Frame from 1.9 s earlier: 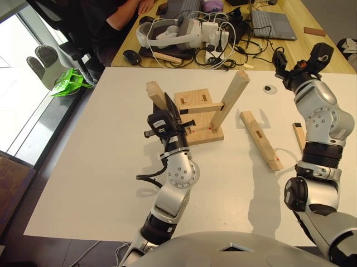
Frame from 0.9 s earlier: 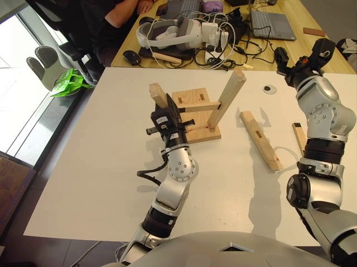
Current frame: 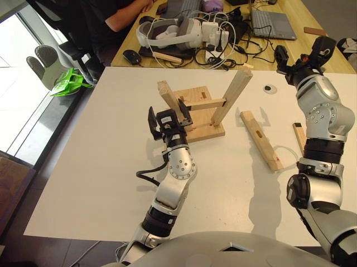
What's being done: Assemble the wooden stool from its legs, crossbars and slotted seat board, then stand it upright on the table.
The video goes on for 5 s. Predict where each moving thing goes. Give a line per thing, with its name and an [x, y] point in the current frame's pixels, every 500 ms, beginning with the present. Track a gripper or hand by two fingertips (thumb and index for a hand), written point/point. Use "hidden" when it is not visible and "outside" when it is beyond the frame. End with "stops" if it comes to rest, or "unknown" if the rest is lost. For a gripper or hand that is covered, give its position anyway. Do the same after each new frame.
partly assembled wooden stool: [201, 108] [207, 107] [208, 107] [209, 108] [209, 108] [192, 111] [186, 112] [198, 110] [212, 107] [218, 106] [219, 106]
slotted wooden leg: hidden hidden hidden [171, 137] [171, 137] hidden [158, 137] stops
left gripper: [151, 106]/[179, 98] [152, 86]/[187, 75] [146, 72]/[184, 58] [125, 68]/[163, 50] [111, 69]/[148, 48] [109, 70]/[146, 48] [106, 71]/[143, 48] [104, 71]/[141, 48] [102, 71]/[140, 48] [113, 77]/[151, 62] [120, 74]/[161, 63]
right gripper: [279, 46]/[304, 55] [276, 42]/[302, 49] [266, 14]/[298, 16] [237, 48]/[264, 48] [231, 90]/[253, 88] [214, 85]/[238, 80] [209, 93]/[234, 81] [226, 88]/[254, 74] [247, 75]/[278, 58] [243, 26]/[274, 12] [232, 61]/[249, 55]
hand on the left: [148, 5]/[153, 2] [152, 6]/[158, 3] [151, 6]/[156, 2] [150, 6]/[155, 3] [151, 7]/[155, 3] [143, 9]/[146, 3] [140, 9]/[144, 3] [144, 9]/[149, 3] [141, 9]/[145, 3] [141, 8]/[146, 3] [144, 8]/[149, 3]

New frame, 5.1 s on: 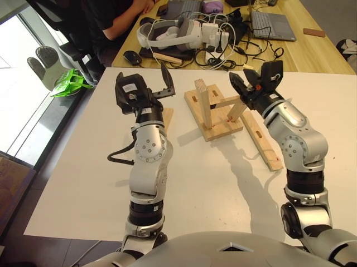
partly assembled wooden stool: [219, 106] [219, 107] [219, 106] [220, 105] [221, 105] [222, 104] [222, 104] [222, 104] [220, 103] [214, 101] [210, 101]
left gripper: [121, 72]/[162, 62] [137, 78]/[177, 73] [127, 74]/[169, 65] [111, 57]/[157, 45] [170, 72]/[207, 75] [173, 49]/[217, 56] [119, 6]/[178, 2] [96, 22]/[148, 9] [56, 34]/[100, 16] stops
right gripper: [229, 72]/[243, 69] [219, 96]/[231, 91] [217, 85]/[230, 83] [215, 85]/[227, 82] [220, 86]/[232, 84] [221, 63]/[235, 60] [216, 27]/[233, 24] [205, 35]/[224, 29] [190, 49]/[207, 41] [221, 2]/[240, 2] [194, 13]/[211, 10]
hand on the left: [144, 8]/[150, 3] [149, 10]/[153, 6] [146, 10]/[151, 6] [145, 19]/[152, 16] [146, 21]/[153, 19] [147, 22]/[154, 20] outside [146, 20]/[153, 19] [147, 23]/[155, 22] [147, 20]/[154, 19] [147, 19]/[154, 18]

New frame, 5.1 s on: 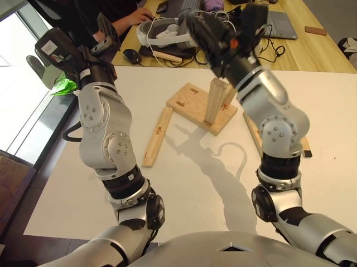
partly assembled wooden stool: [209, 101] [209, 103] [207, 107] [204, 114] [202, 114] [200, 116] [200, 116] [198, 117] [201, 117] [201, 116] [205, 119]
left gripper: [55, 31]/[101, 13] [48, 33]/[93, 14] [62, 56]/[105, 40] [89, 120]/[129, 108] [104, 112]/[143, 103] [118, 107]/[156, 100] [80, 114]/[109, 108] [146, 111]/[153, 110] [129, 115]/[134, 115] [135, 107]/[138, 107] [142, 92]/[146, 92]
right gripper: [187, 16]/[203, 13] [206, 35]/[218, 30] [204, 101]/[214, 95] outside outside [240, 95]/[249, 90] [286, 90]/[291, 89] [245, 98]/[249, 96] [265, 88]/[268, 86] [259, 90]/[263, 89] [250, 93]/[253, 92]

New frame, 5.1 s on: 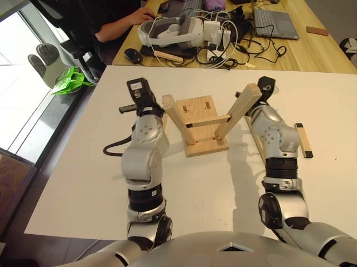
partly assembled wooden stool: [205, 120] [206, 120] [205, 118] [204, 116] [210, 110] [227, 95] [238, 89] [237, 89] [237, 91] [237, 92] [223, 101]
left gripper: [143, 90]/[147, 90] [62, 0]/[70, 0] [109, 23]/[115, 23] [132, 41]/[137, 39] [98, 45]/[103, 44] [146, 62]/[150, 62] [201, 80]/[204, 82] [200, 111]/[202, 113] [211, 142]/[211, 144] [226, 64]/[229, 67] [207, 63]/[210, 65]
right gripper: [249, 93]/[252, 92] [312, 18]/[317, 17] [273, 32]/[279, 30] [226, 71]/[232, 68] [196, 140]/[198, 138] [211, 109]/[214, 107] [211, 89]/[214, 88] [235, 61]/[239, 60] [239, 91]/[243, 90] [226, 115]/[229, 113] [207, 123]/[208, 121]

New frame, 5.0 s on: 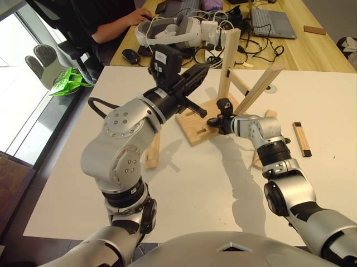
partly assembled wooden stool: [223, 101] [211, 128] [207, 125] [207, 126] [209, 122] [211, 118] [213, 115] stops
left gripper: [207, 63]/[210, 65] [177, 70]/[180, 72] [183, 78]/[186, 80] [180, 86]/[182, 88] [183, 87]/[186, 89] [187, 89]/[190, 90] [189, 92]/[192, 94] [184, 105]/[187, 105] [179, 109]/[182, 109] [177, 106]/[181, 106] [178, 105]/[181, 104]
right gripper: [207, 123]/[208, 121] [215, 150]/[216, 147] [237, 125]/[238, 123] [224, 149]/[225, 147] [224, 133]/[226, 131] [225, 118]/[226, 116] [240, 106]/[244, 104] [300, 117]/[316, 114] [306, 148]/[326, 147] [297, 152]/[315, 150] [294, 149]/[306, 147]
hand on the left: [147, 19]/[154, 17] [148, 21]/[156, 20] [147, 19]/[155, 18] [152, 9]/[158, 6] [150, 9]/[155, 5] [149, 9]/[153, 4] [147, 8]/[151, 3] outside outside [148, 22]/[155, 22] [148, 22]/[155, 21]

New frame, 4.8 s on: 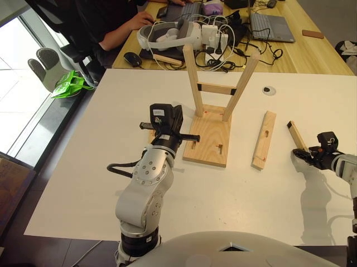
black-tipped wooden crossbar: [298, 138] [297, 137] [310, 61] [247, 89] [245, 77] [228, 104] [224, 114] [189, 91] [166, 97] [149, 112] [139, 121]
left gripper: [177, 105]/[181, 105] [178, 104]/[181, 103] [167, 93]/[171, 93] [237, 62]/[228, 67] [234, 93]/[225, 96] [231, 95]/[224, 99] [229, 91]/[225, 95] [192, 72]/[188, 73] [170, 86]/[167, 85] [156, 108]/[152, 107] [147, 122]/[143, 120]
right gripper: [293, 150]/[310, 147] [295, 148]/[302, 145] [305, 76]/[308, 75] [249, 112]/[253, 112] [246, 102]/[250, 104] [233, 129]/[243, 126] [232, 138]/[243, 131] [241, 105]/[250, 102] [235, 112]/[242, 108] [226, 131]/[230, 125] [220, 142]/[223, 135]
hand on the right: [184, 5]/[192, 2] [184, 5]/[192, 2] [180, 1]/[186, 2] outside [179, 2]/[185, 4] stops

